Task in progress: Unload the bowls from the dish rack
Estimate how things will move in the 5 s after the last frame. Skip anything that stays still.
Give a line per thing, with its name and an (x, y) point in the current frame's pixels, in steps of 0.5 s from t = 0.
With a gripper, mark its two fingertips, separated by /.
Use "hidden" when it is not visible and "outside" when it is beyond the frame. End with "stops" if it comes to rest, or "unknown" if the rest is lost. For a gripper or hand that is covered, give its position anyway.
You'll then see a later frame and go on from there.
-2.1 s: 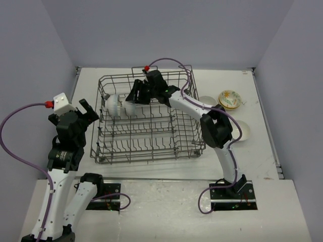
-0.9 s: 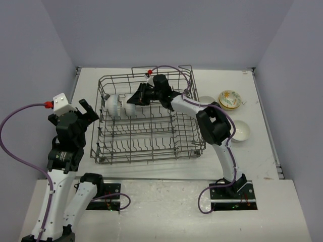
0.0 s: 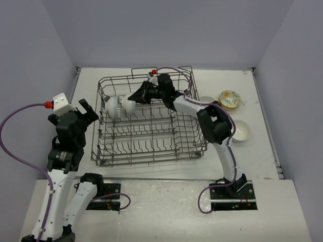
white bowl: (129, 103) (127, 95) (159, 70) (225, 91) (244, 118) (242, 126) (241, 129) stops
robot's left gripper: (70, 116)/(90, 106) (71, 116)/(90, 106) (71, 116)/(90, 106) (72, 115)/(91, 106) (76, 115)/(96, 107) (78, 114)/(97, 107) (78, 114)/(98, 107) (79, 114)/(99, 107) (78, 114)/(98, 107) (66, 118)/(85, 107) (64, 119)/(83, 107)
robot's right gripper: (129, 99)/(129, 100) (127, 92)/(127, 93) (136, 66)/(136, 66) (228, 79)/(229, 79) (233, 118)/(234, 118) (231, 120)/(232, 121) (231, 125)/(232, 125) (227, 125)/(235, 127) (228, 107)/(240, 110) (133, 89)/(149, 87) (112, 103)/(126, 106)

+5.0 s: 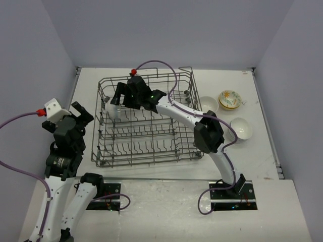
gray wire dish rack: (149, 119) (146, 116) (145, 115) stops
robot's left gripper: (64, 119)/(83, 107) (65, 119)/(84, 107) (65, 119)/(84, 107) (66, 118)/(85, 107) (66, 118)/(85, 107) (67, 118)/(86, 107) (67, 118)/(86, 107) (70, 117)/(90, 107) (88, 106)/(108, 101) (104, 99)/(121, 104) (105, 95)/(118, 102)
robot's right gripper: (112, 103)/(126, 106) (106, 102)/(115, 106) (106, 99)/(115, 103) (107, 99)/(115, 102) (107, 97)/(115, 99) (111, 97)/(119, 99) (110, 95)/(116, 97) (115, 98)/(123, 99) (134, 70)/(151, 69) (190, 97)/(208, 97) (187, 108)/(206, 107)

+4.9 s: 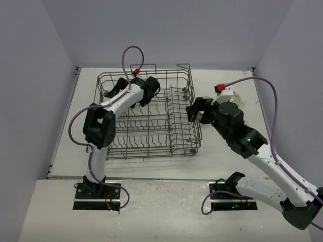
white bowl: (111, 103) hidden hidden hidden hidden hidden (113, 97) (113, 93) (110, 80) (118, 68) (145, 81)
robot's left gripper: (106, 96)/(119, 103) (105, 95)/(116, 101) (105, 97)/(112, 101) (105, 99)/(109, 101) (106, 99)/(107, 99) (107, 95)/(108, 96) (113, 88)/(114, 90) (110, 80)/(110, 81) (102, 71)/(103, 71) (108, 64)/(108, 64) (134, 81)/(134, 81)
robot's right gripper: (187, 107)/(206, 106) (189, 107)/(207, 106) (188, 108)/(206, 106) (189, 109)/(206, 106) (189, 109)/(207, 106) (189, 108)/(207, 106) (189, 109)/(207, 106) (189, 110)/(206, 107) (187, 110)/(204, 106) (183, 106)/(197, 100) (164, 92)/(177, 89)

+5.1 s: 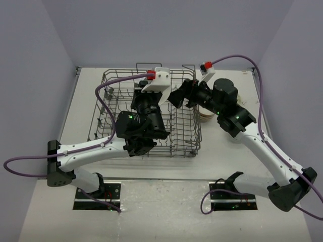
white bowl: (154, 87) (165, 86) (166, 87) (167, 88) (171, 89) (191, 91) (221, 100) (241, 114) (245, 119) (244, 122) (241, 124)
robot's left gripper: (136, 82)/(137, 82) (143, 84)/(144, 84) (146, 85)/(146, 85) (147, 86)/(147, 86) (135, 85)/(157, 86) (144, 84)/(168, 87) (115, 63)/(139, 63) (83, 95)/(105, 91) (83, 107)/(105, 103) (86, 107)/(107, 104) (86, 107)/(108, 104)
robot's right gripper: (166, 95)/(179, 92) (179, 93)/(192, 90) (164, 95)/(175, 92) (169, 90)/(169, 90) (171, 93)/(171, 93) (197, 90)/(197, 90) (239, 102)/(240, 102) (248, 128)/(248, 128) (252, 126)/(252, 127) (249, 130)/(249, 131) (248, 133)/(248, 133)

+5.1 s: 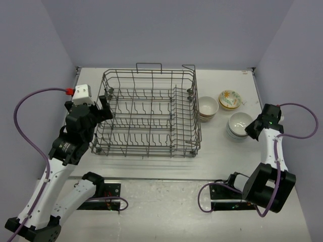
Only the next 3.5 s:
robot's left gripper: (86, 107)/(108, 104) (88, 107)/(109, 104) (89, 107)/(110, 104) (89, 107)/(110, 104) (89, 107)/(110, 104) (74, 110)/(95, 102) (62, 116)/(84, 107) (64, 127)/(85, 117)
robot's right gripper: (248, 133)/(248, 134) (249, 134)/(252, 136) (248, 131)/(254, 137) (248, 130)/(256, 138) (248, 129)/(257, 138) (255, 107)/(272, 121) (252, 125)/(275, 130) (249, 138)/(272, 140)

